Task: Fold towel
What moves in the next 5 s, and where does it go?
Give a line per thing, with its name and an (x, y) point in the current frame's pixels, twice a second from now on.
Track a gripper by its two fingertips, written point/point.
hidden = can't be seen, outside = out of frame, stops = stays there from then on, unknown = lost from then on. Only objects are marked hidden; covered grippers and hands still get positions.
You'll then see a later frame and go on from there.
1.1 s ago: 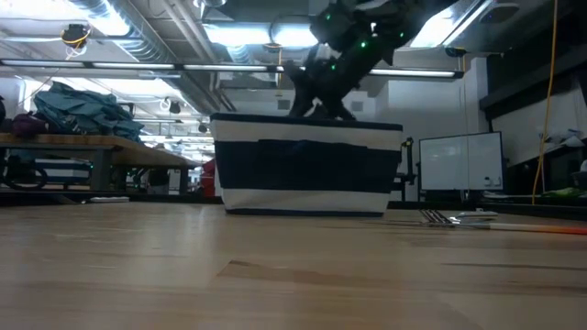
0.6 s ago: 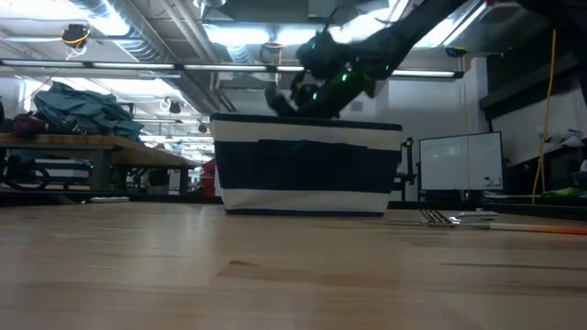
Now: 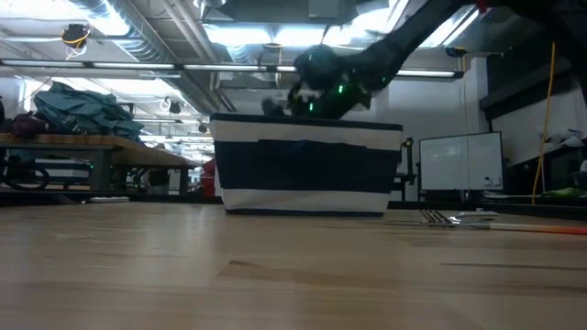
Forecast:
left gripper: outside outside outside outside outside outside outside outside outside (131, 7)/(140, 21) (142, 35)/(152, 51)
right gripper: (271, 154)/(283, 159) (272, 151)/(284, 156) (273, 148)/(285, 153) (267, 128)/(279, 134) (267, 140)/(279, 145) (266, 150)/(280, 160) (261, 109)/(269, 124) (259, 72)/(260, 92) outside outside outside

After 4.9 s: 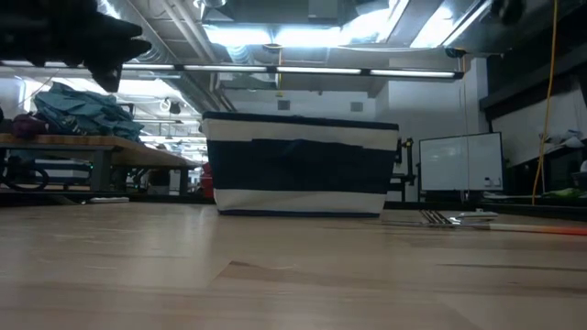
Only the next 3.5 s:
left gripper: (142, 30)/(151, 46) (143, 55)/(152, 70) stops
right gripper: outside (463, 48)/(460, 71) (449, 99)/(446, 114) (446, 113)/(445, 125) (445, 119)/(444, 129) (455, 84)/(452, 97) (461, 75)/(455, 88) (461, 75)/(455, 88)

